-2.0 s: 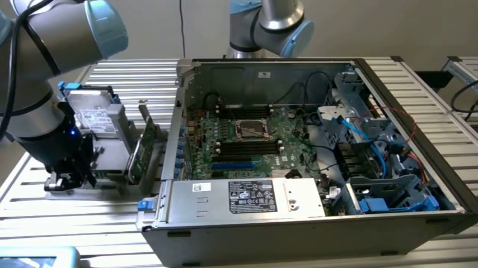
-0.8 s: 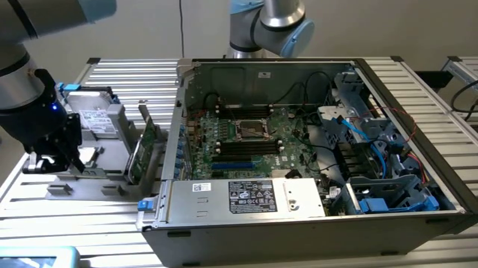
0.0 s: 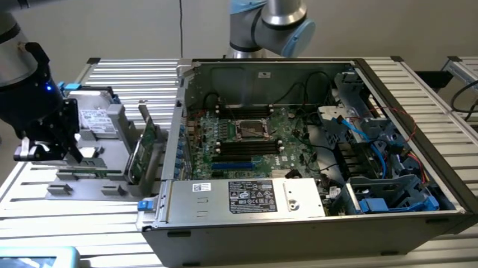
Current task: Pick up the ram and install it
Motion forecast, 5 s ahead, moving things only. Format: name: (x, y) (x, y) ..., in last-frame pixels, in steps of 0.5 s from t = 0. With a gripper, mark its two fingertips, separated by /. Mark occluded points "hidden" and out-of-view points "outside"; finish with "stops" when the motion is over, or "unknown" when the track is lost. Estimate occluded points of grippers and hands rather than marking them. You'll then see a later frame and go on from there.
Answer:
green RAM stick: (69, 162) (68, 155) (73, 150) (80, 147) (89, 143) (97, 139) (106, 135) (114, 131) (125, 127) (137, 125) (151, 123)
gripper: (76, 160)/(75, 162) (77, 153)/(76, 155) (80, 149)/(80, 150) (92, 145)/(91, 146) (104, 142)/(103, 143) (115, 139)/(114, 140) (123, 135)/(122, 137) (128, 129)/(127, 131) (139, 126)/(138, 127) (149, 123)/(149, 125) (162, 122)/(162, 124)

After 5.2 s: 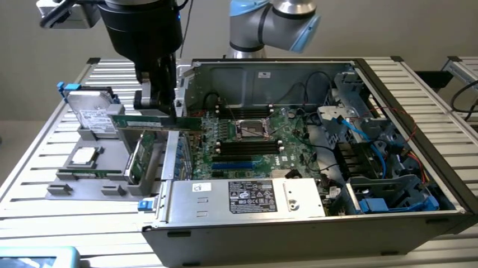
green RAM stick: (157, 123) (170, 122) (181, 121) (191, 120) (200, 118) (207, 117) (217, 114) (225, 111) (232, 109) (239, 108) (243, 106)
gripper: (168, 122)/(168, 124) (183, 122)/(183, 123) (197, 120)/(197, 122) (204, 120)/(204, 121) (211, 119)/(211, 120) (219, 118)/(219, 119) (227, 115)/(227, 116) (236, 111)/(236, 112) (245, 109)/(245, 110) (252, 107)/(252, 108) (254, 106)/(254, 108)

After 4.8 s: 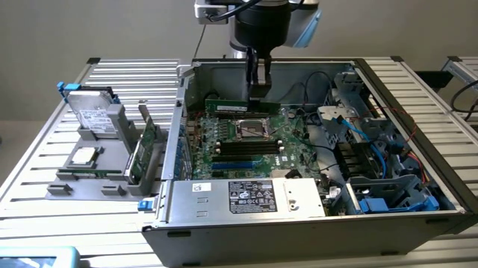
green RAM stick: (243, 106) (244, 106) (245, 106) (249, 105) stops
gripper: (253, 106)/(253, 108) (254, 106)/(255, 107) (255, 105)/(255, 106) (261, 106)/(261, 107) stops

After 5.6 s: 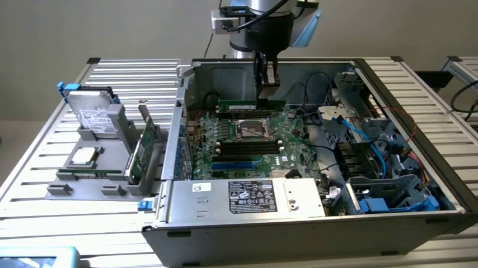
green RAM stick: (252, 106) (251, 108) (251, 111) (251, 113) (251, 115) (251, 117) (251, 119) (251, 121) (251, 123) (251, 125) (251, 127)
gripper: (261, 105)/(261, 106) (261, 108)/(261, 109) (260, 111)/(260, 112) (260, 113)/(260, 114) (259, 114)/(260, 115) (259, 116)/(260, 117) (260, 119)/(260, 120) (260, 121)/(260, 122) (260, 122)/(260, 123) (260, 124)/(260, 125) (259, 127)/(260, 128)

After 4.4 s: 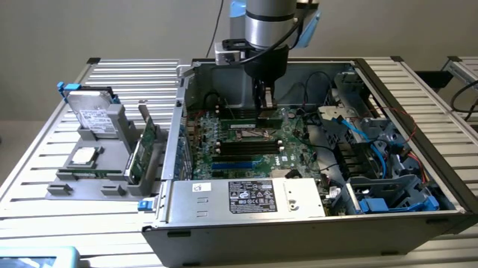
green RAM stick: (251, 124) (251, 126) (251, 129) (251, 132) (251, 132) (251, 132) (251, 133) (251, 135) stops
gripper: (260, 124)/(260, 125) (259, 126)/(260, 127) (259, 129)/(260, 130) (259, 131)/(260, 132) (260, 132)/(260, 133) (260, 132)/(260, 133) (260, 133)/(260, 134) (259, 134)/(260, 135) (259, 136)/(260, 137) stops

